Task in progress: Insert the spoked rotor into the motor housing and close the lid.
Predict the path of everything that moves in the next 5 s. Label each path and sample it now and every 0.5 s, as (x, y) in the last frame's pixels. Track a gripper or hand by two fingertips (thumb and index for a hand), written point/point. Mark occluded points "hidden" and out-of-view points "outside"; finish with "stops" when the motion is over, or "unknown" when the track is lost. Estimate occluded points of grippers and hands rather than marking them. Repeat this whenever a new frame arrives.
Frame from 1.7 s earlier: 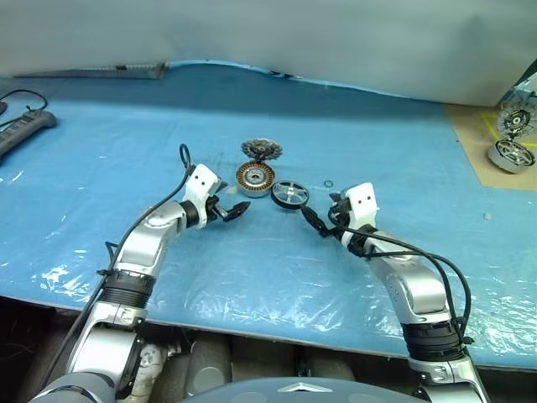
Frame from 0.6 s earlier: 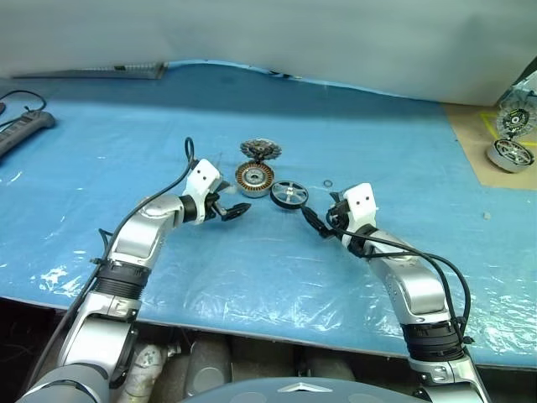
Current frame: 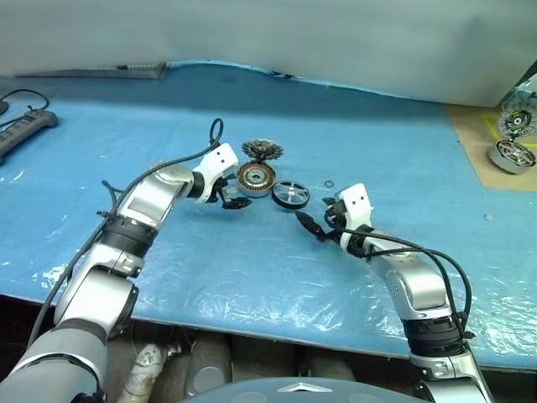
motor housing with attached lid: (257, 171) (259, 171) (262, 171) (264, 170) (265, 170) (264, 176) (260, 190) (256, 204) (253, 211) stops
left gripper: (253, 201)/(237, 176) (255, 198)/(244, 172) (258, 194)/(251, 168) (260, 198)/(260, 169) (262, 200)/(263, 171) (261, 206)/(264, 177) (258, 217)/(260, 189) (255, 228)/(257, 201) (251, 236)/(250, 208) (246, 241)/(239, 213) (240, 246)/(228, 217)

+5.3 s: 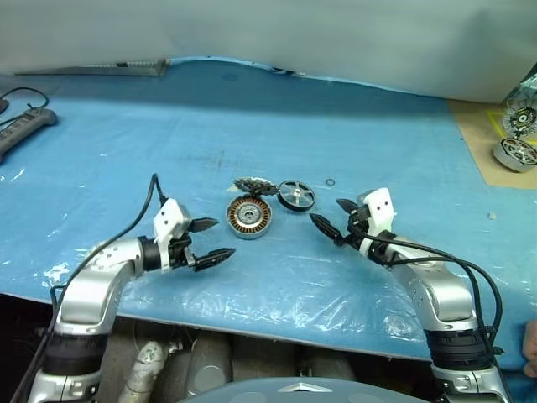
spoked rotor: (296, 196) (294, 195) (291, 194) (288, 194) (286, 194) (283, 196) (279, 196) (275, 196) (272, 194) (274, 191) (284, 191)
small dark washer: (330, 182) (328, 181) (327, 181) hidden (298, 172) (298, 172) (296, 171) (293, 171) hidden hidden hidden
left gripper: (236, 249)/(219, 221) (240, 246)/(221, 219) (245, 242)/(224, 217) (243, 240)/(221, 217) (237, 241)/(215, 218) (236, 241)/(215, 218) (235, 242)/(213, 218) (238, 241)/(215, 218) (239, 242)/(216, 219) (242, 238)/(218, 214) (248, 238)/(227, 212)
right gripper: (310, 213)/(336, 200) (312, 201)/(337, 189) (315, 188)/(338, 178) (310, 184)/(332, 174) (305, 185)/(328, 175) (296, 179)/(318, 170) (292, 181)/(313, 170) (286, 179)/(304, 169) (282, 177)/(294, 169) (289, 176)/(294, 172) (315, 181)/(319, 178)
human hand: (525, 369)/(526, 350) (441, 275)/(438, 262) (357, 181)/(351, 174) (387, 210)/(379, 207) (486, 276)/(479, 269) (527, 329)/(528, 324) (531, 339)/(535, 333) (529, 332)/(534, 320) (528, 330)/(533, 317) (532, 335)/(535, 329) outside

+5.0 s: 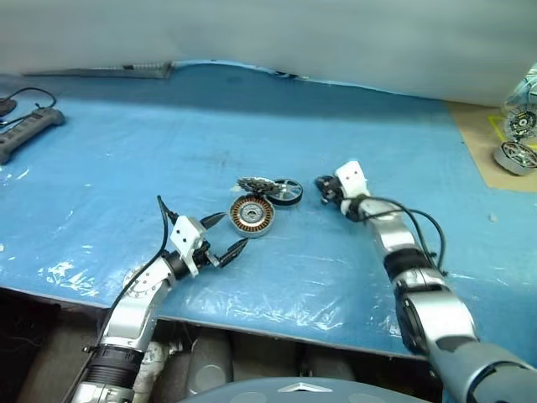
small dark washer: hidden (330, 217) (268, 217) (249, 210) (241, 210) stops
left gripper: (248, 238)/(227, 212) (246, 240)/(224, 215) (240, 243)/(219, 218) (236, 236)/(213, 211) (236, 234)/(212, 210) (238, 233)/(215, 209) (257, 224)/(231, 197) (248, 226)/(222, 201) stops
right gripper: (315, 181)/(319, 178) (328, 219)/(332, 213) (267, 221)/(269, 212) (249, 213)/(253, 206) (241, 212)/(244, 207) (240, 212)/(243, 207) (248, 214)/(260, 196) (245, 211)/(250, 206) (243, 213)/(246, 208) stops

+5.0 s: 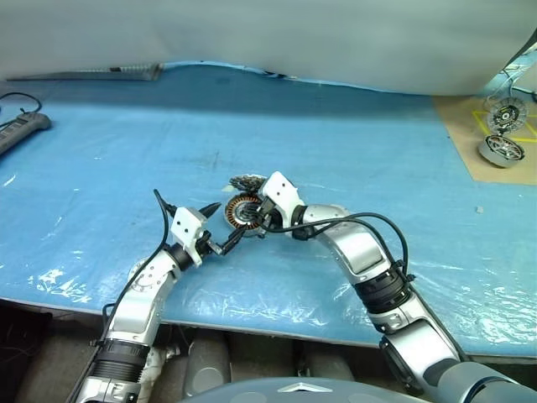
spoked rotor: hidden (276, 191) (276, 191) hidden (276, 191) (277, 191) (278, 191) (280, 191) (282, 185) (308, 196) (315, 214)
right gripper: (243, 213)/(246, 207) (242, 213)/(246, 208) (245, 214)/(249, 209) (245, 211)/(249, 206) (281, 197)/(288, 186) (286, 188)/(297, 175) (282, 191)/(291, 179) (278, 195)/(285, 184) (282, 188)/(286, 182) (310, 200)/(314, 195) (321, 221)/(325, 210)

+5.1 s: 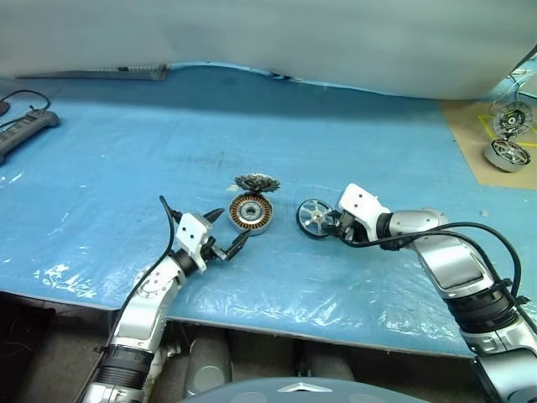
spoked rotor: (315, 218) (313, 217) (313, 216) (312, 216) (312, 216) (311, 219) (310, 217) (311, 215) (310, 217) (305, 220) (300, 222)
left gripper: (250, 230)/(225, 209) (250, 230)/(225, 208) (250, 230)/(225, 208) (251, 230)/(226, 208) (253, 231)/(227, 210) (252, 234)/(226, 213) (252, 234)/(226, 213) (253, 234)/(227, 213) (253, 233)/(227, 212) (245, 238)/(219, 217) (237, 243)/(211, 222)
right gripper: (321, 226)/(326, 213) (317, 222)/(325, 209) (313, 220)/(321, 207) (309, 220)/(319, 205) (307, 218)/(322, 194) (305, 224)/(319, 199) (305, 218)/(317, 196) (307, 215)/(315, 198) (307, 220)/(314, 205) (303, 223)/(309, 208) (299, 227)/(304, 212)

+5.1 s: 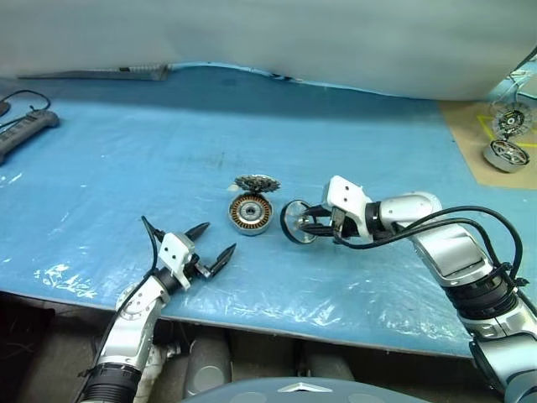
spoked rotor: (299, 222) (279, 218) (263, 212) (252, 207) (253, 200) (255, 198) (253, 203) stops
left gripper: (236, 243)/(210, 222) (237, 242)/(212, 220) (238, 239)/(214, 217) (245, 237)/(221, 213) (244, 237)/(220, 214) (243, 238)/(220, 214) (242, 239)/(218, 216) (242, 240)/(216, 217) (242, 241)/(218, 217) stops
right gripper: (299, 228)/(303, 212) (279, 224)/(283, 209) (263, 219)/(267, 204) (250, 214)/(254, 198) (251, 207)/(256, 192) (253, 204)/(258, 190) (256, 212)/(262, 191) (254, 206)/(259, 191) (251, 207)/(254, 200) (267, 208)/(270, 203) (294, 203)/(296, 199)

